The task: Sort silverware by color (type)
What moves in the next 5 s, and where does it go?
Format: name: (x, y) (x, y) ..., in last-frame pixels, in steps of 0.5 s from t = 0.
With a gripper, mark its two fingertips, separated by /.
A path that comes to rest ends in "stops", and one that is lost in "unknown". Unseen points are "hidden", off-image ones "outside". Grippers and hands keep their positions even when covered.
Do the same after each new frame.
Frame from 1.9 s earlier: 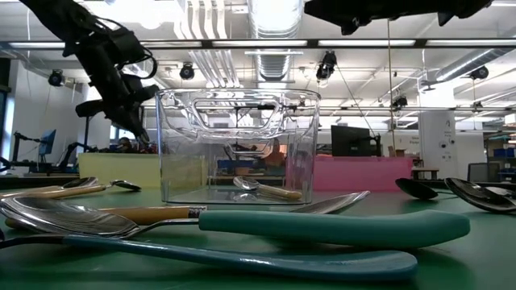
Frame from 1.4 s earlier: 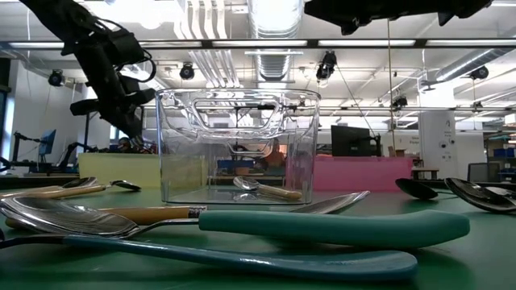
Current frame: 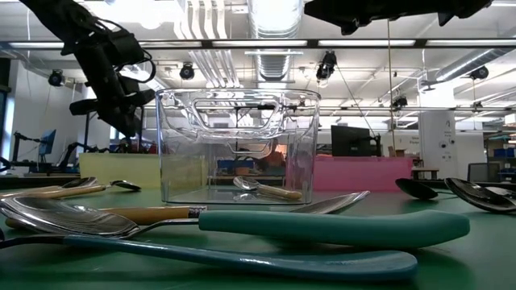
robot's left gripper: (130, 135)/(132, 135) (160, 105)/(162, 105) (187, 54)/(188, 53) (172, 57)/(172, 55) (172, 49)/(172, 48) (174, 59)/(174, 58) (174, 60)/(174, 59) (180, 5)/(180, 4) (188, 14)/(189, 14) (191, 19)/(192, 19) (191, 20)/(192, 20)
robot's right gripper: (303, 9)/(302, 10) (299, 21)/(299, 23) (293, 45)/(294, 48) (287, 23)/(287, 26) (267, 60)/(268, 63) (278, 90)/(280, 92) (375, 101)/(373, 103) (445, 143)/(440, 143) (454, 153)/(450, 153) (454, 164)/(444, 162) (447, 185)/(433, 181)

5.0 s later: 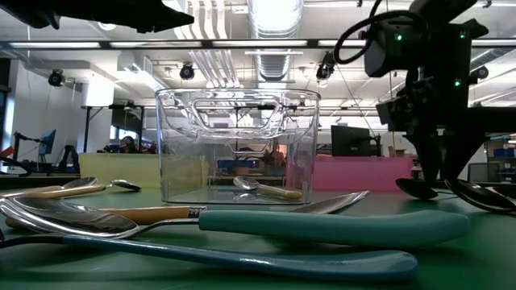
dark metal spoon: (450, 193) (450, 193) (446, 191) (426, 156) (352, 111) (279, 66) (226, 52) (197, 66) (177, 80) (177, 105) (177, 106)
robot's left gripper: (191, 20)/(192, 20) (191, 20)/(192, 20) (191, 19)/(192, 20) (191, 19)/(191, 19) (184, 11)/(185, 11) (172, 11)/(173, 11) (155, 24)/(157, 24) (141, 25)/(142, 25) (133, 23)/(135, 24) (134, 23)/(136, 23) (161, 49)/(167, 50)
robot's right gripper: (447, 186)/(433, 182) (450, 207)/(438, 203) (445, 206)/(445, 206) (413, 152)/(413, 152) (329, 60)/(329, 60) (257, 31)/(258, 31) (221, 47)/(221, 47) (190, 58)/(190, 58) (173, 70)/(173, 70) (173, 98)/(173, 98) (175, 101)/(175, 101)

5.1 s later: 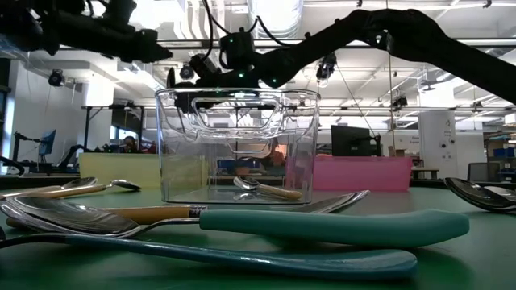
dark metal spoon: (177, 106) (177, 105) (176, 105) (175, 105) (172, 106) (159, 112) (149, 119) (152, 125) (154, 131) (155, 135) (156, 139)
robot's left gripper: (164, 53)/(171, 55) (164, 67)/(175, 68) (171, 70)/(178, 72) (170, 71)/(171, 71) (165, 72)/(166, 72) (149, 81)/(149, 81) (145, 91)/(145, 91) (147, 100)/(147, 100) (150, 109)/(150, 109) (150, 114)/(150, 114) (148, 119)/(149, 119)
robot's right gripper: (175, 101)/(175, 101) (174, 98)/(174, 98) (174, 99)/(174, 99) (173, 99)/(174, 99) (176, 101)/(177, 101) (178, 103)/(180, 103) (193, 77)/(195, 77) (221, 32)/(222, 33) (233, 38)/(233, 39) (263, 54)/(263, 56) (272, 59)/(272, 60)

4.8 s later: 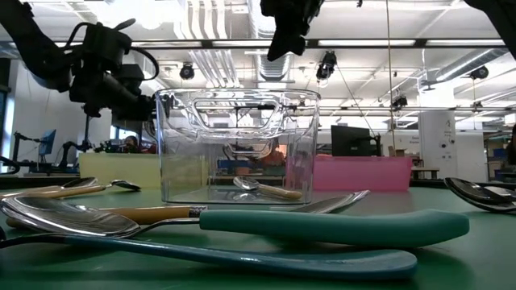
dark metal spoon: (156, 138) (155, 142) (154, 145) (152, 149) (150, 152) (145, 159) (142, 163) (141, 164) (140, 165) (140, 166) hidden
robot's left gripper: (150, 117)/(151, 117) (147, 122)/(148, 122) (145, 126)/(146, 126) (140, 135)/(142, 135) (135, 139)/(137, 140) (129, 144)/(133, 145) (126, 147)/(130, 148) (122, 150)/(126, 151) stops
robot's right gripper: (269, 57)/(269, 59) (279, 61)/(279, 63) stops

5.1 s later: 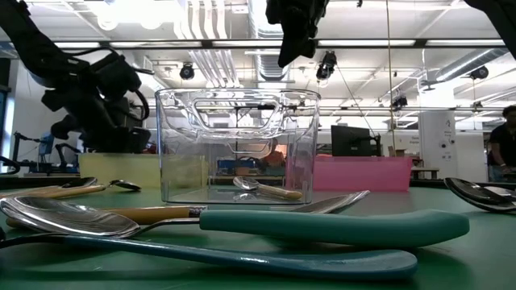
robot's left gripper: (118, 153)/(124, 154) (114, 154)/(122, 156) (139, 149)/(145, 151) (162, 128)/(164, 130) (148, 150)/(148, 150) (141, 170)/(141, 170) (140, 175)/(140, 175) (139, 174)/(139, 174) (134, 175)/(134, 175) (137, 180)/(137, 180) (141, 177)/(141, 177)
robot's right gripper: (280, 64)/(280, 66) (280, 64)/(280, 66) (281, 61)/(281, 63) (299, 25)/(299, 27) (314, 8)/(313, 11) (316, 16)/(315, 19) stops

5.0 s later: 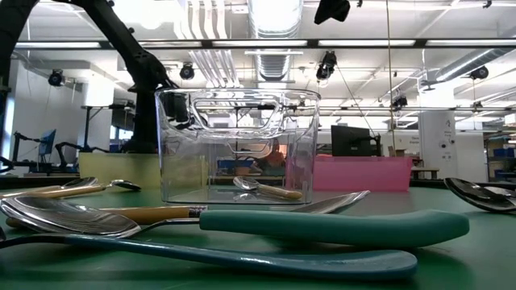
robot's left gripper: (141, 177)/(141, 177) (154, 178)/(154, 178) (161, 174)/(161, 174) (165, 178)/(165, 178) (168, 172)/(168, 172) (163, 177)/(163, 177) (145, 178)/(145, 178) (150, 176)/(150, 176) (170, 149)/(170, 149) (198, 85)/(198, 85) (205, 60)/(205, 60)
robot's right gripper: (315, 20)/(315, 22) (315, 20)/(315, 22) (315, 20)/(315, 23) (316, 22)/(315, 25) (316, 23)/(316, 25) (316, 24)/(316, 26) (316, 24)/(316, 26) (312, 22)/(312, 24) (303, 17)/(303, 19) (307, 34)/(307, 37) (340, 68)/(340, 71)

